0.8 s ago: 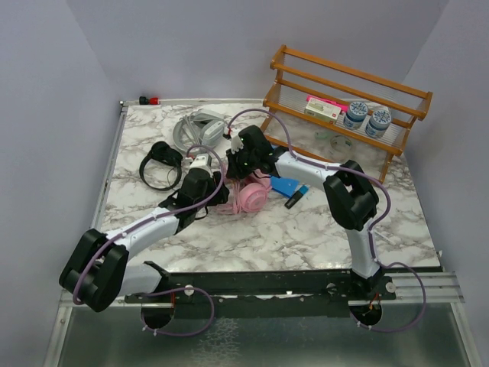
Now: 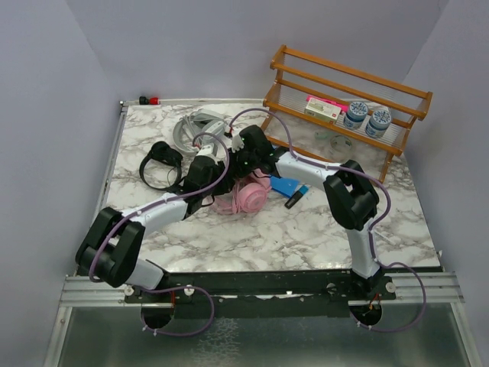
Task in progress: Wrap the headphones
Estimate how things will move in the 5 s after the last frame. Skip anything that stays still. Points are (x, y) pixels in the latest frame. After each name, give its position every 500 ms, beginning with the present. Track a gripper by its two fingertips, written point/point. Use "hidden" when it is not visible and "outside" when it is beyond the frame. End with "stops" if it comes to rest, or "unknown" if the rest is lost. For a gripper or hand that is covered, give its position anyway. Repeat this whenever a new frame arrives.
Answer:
pink headphones: (242, 191) (242, 190) (242, 190) (241, 189) (241, 189) (240, 188) (240, 188) (241, 185) (239, 181) (234, 178) (228, 174)
robot's left gripper: (227, 182)/(234, 181) (230, 184)/(232, 184) (231, 183)/(231, 183) (235, 187)/(235, 187) (229, 189)/(230, 189) (228, 190)/(228, 190) (228, 192)/(228, 192) (231, 193)/(231, 193) (229, 187)/(234, 186) (213, 177)/(227, 175) (192, 163)/(206, 159)
robot's right gripper: (226, 176)/(226, 176) (223, 177)/(231, 173) (224, 165)/(235, 159) (231, 165)/(243, 158) (240, 171)/(255, 160) (245, 175)/(257, 162) (253, 174)/(258, 169) (255, 167)/(261, 162) (254, 165)/(260, 160) (246, 163)/(253, 157) (237, 157)/(246, 151)

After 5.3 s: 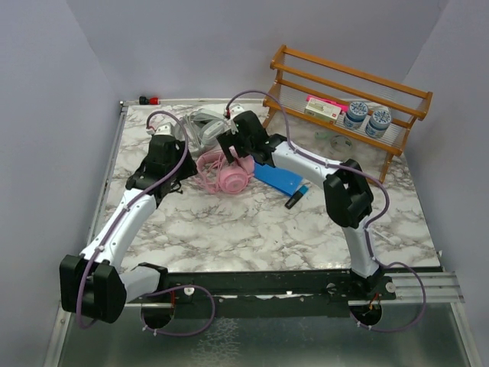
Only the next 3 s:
robot's left gripper: (182, 168)/(195, 164) (176, 165)/(190, 161) (177, 180)/(199, 175) (162, 178)/(186, 169) (156, 187)/(182, 182) (161, 178)/(186, 177) (158, 172)/(184, 169)
robot's right gripper: (227, 154)/(248, 141) (253, 147)/(278, 134) (290, 184)/(315, 175) (333, 171)/(358, 173) stops

